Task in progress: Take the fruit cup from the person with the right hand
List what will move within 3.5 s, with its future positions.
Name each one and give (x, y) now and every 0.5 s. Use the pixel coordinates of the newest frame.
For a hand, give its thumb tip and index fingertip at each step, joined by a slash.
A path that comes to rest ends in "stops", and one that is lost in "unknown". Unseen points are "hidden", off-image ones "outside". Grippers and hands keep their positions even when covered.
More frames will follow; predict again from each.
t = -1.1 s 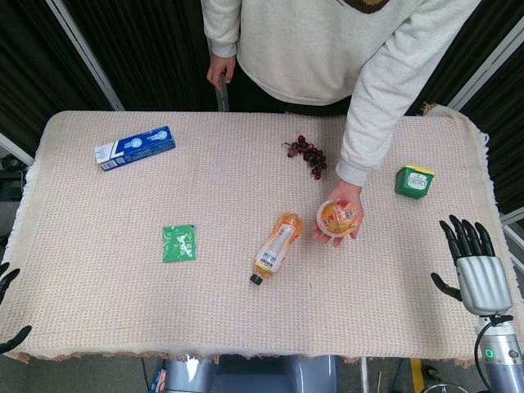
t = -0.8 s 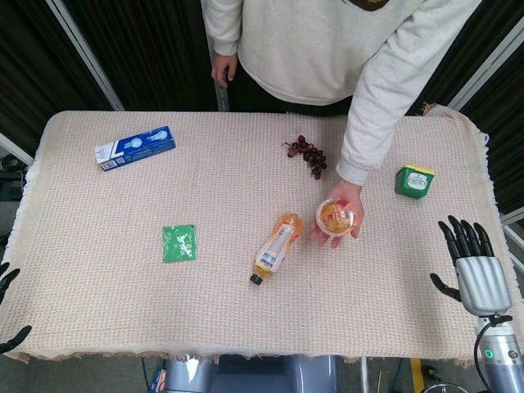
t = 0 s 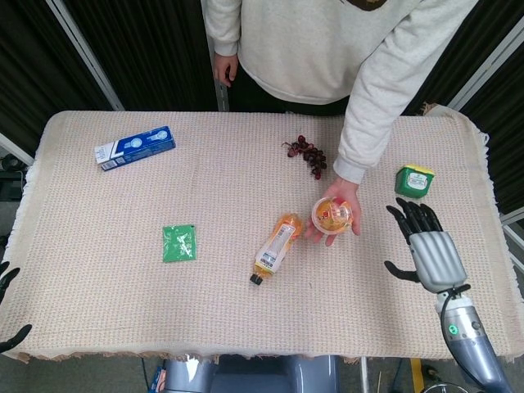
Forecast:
orange fruit cup: (332, 215) (330, 216) (328, 216) (328, 216) (341, 216) (395, 231) (388, 254) (384, 260)
right robot hand: (386, 263)/(387, 207) (337, 255)/(328, 205) (323, 241)/(315, 194) (322, 235)/(317, 194) (334, 234)/(332, 192) (384, 248)/(389, 208) (385, 268)/(387, 231) (406, 266)/(408, 218)
human hand on the right: (357, 234)/(327, 245) (354, 234)/(326, 246) (352, 234)/(321, 246) (351, 235)/(318, 248) (351, 236)/(316, 249) stops

